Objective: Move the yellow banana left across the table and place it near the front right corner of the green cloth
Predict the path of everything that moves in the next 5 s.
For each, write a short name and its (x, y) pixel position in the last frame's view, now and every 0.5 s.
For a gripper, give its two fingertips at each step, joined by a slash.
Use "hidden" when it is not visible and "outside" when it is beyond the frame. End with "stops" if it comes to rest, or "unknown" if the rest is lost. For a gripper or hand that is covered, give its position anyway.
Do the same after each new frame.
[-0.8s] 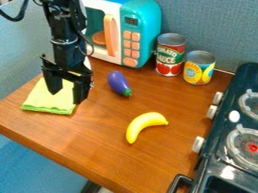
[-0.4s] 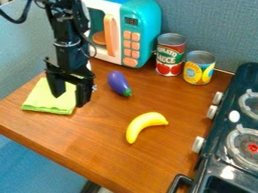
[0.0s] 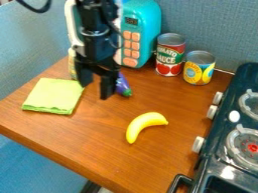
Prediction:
yellow banana: (144, 123) (144, 123) (144, 123) (144, 123) (142, 119) (132, 117) (88, 127) (83, 121) (85, 118) stops
black robot gripper: (85, 85)/(106, 98) (118, 94)/(136, 110) (130, 107)/(146, 124) (133, 119)/(148, 137) (133, 117)/(144, 132) (123, 115)/(133, 127) (81, 126)/(90, 137) (75, 121)/(83, 131) (78, 119)/(86, 129) (73, 121)/(87, 133) (60, 102)/(76, 113)

